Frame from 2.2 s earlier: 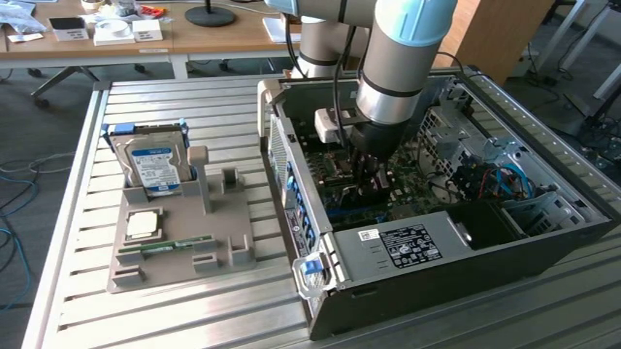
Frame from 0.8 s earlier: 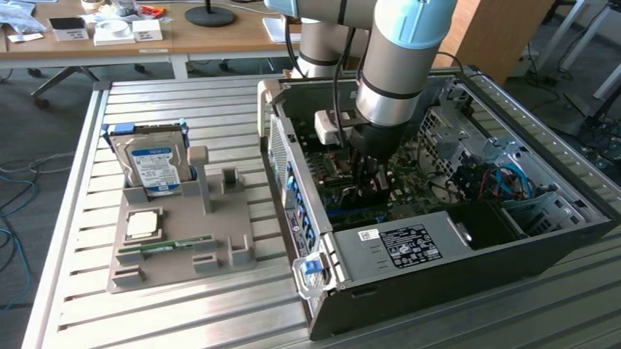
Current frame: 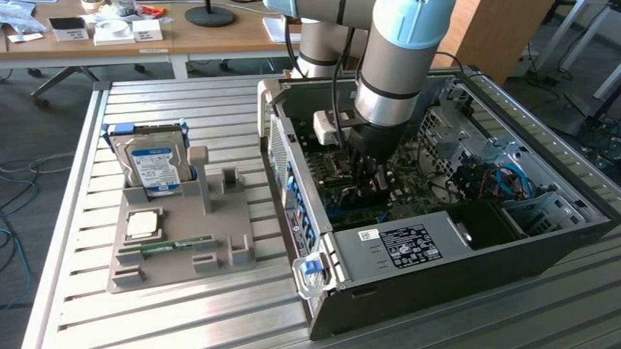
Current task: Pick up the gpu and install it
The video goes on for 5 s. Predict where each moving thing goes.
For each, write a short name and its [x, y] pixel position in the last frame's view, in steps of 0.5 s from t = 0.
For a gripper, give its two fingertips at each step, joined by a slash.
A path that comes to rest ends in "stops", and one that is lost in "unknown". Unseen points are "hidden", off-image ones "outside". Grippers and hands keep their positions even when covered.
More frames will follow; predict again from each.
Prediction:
gripper: [354, 190]/[358, 198] [354, 191]/[357, 198] [354, 191]/[357, 198] [353, 189]/[358, 200] [353, 188]/[359, 201] [354, 185]/[360, 199] [356, 177]/[362, 191] [359, 168]/[365, 182] [361, 159]/[368, 173] stops

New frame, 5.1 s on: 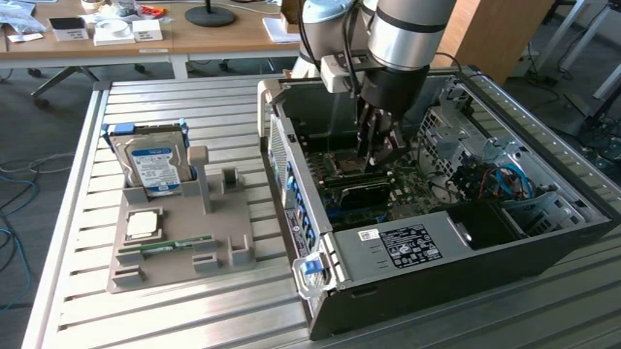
gripper: [362, 156]/[369, 170] [362, 156]/[369, 170] [363, 154]/[370, 169] [363, 152]/[370, 166] [363, 152]/[370, 166] [364, 150]/[371, 165] [365, 148]/[372, 162] [365, 148]/[372, 162] [365, 148]/[372, 162] [365, 150]/[371, 161] [367, 154]/[369, 157]

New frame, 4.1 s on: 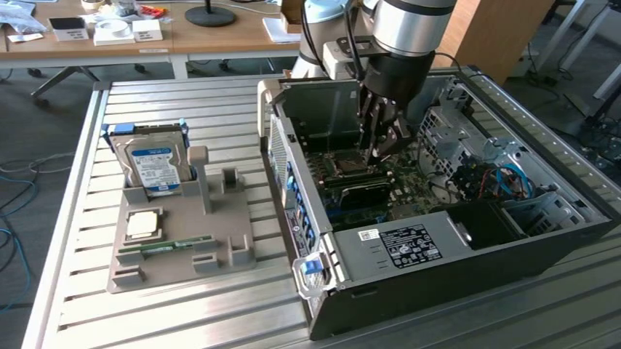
gripper: [365, 148]/[372, 162] [366, 150]/[371, 161] [368, 154]/[369, 156] [368, 155]/[368, 155] [368, 155]/[368, 155] [368, 155]/[368, 156] [367, 159]/[367, 159] [366, 163]/[366, 163] stops

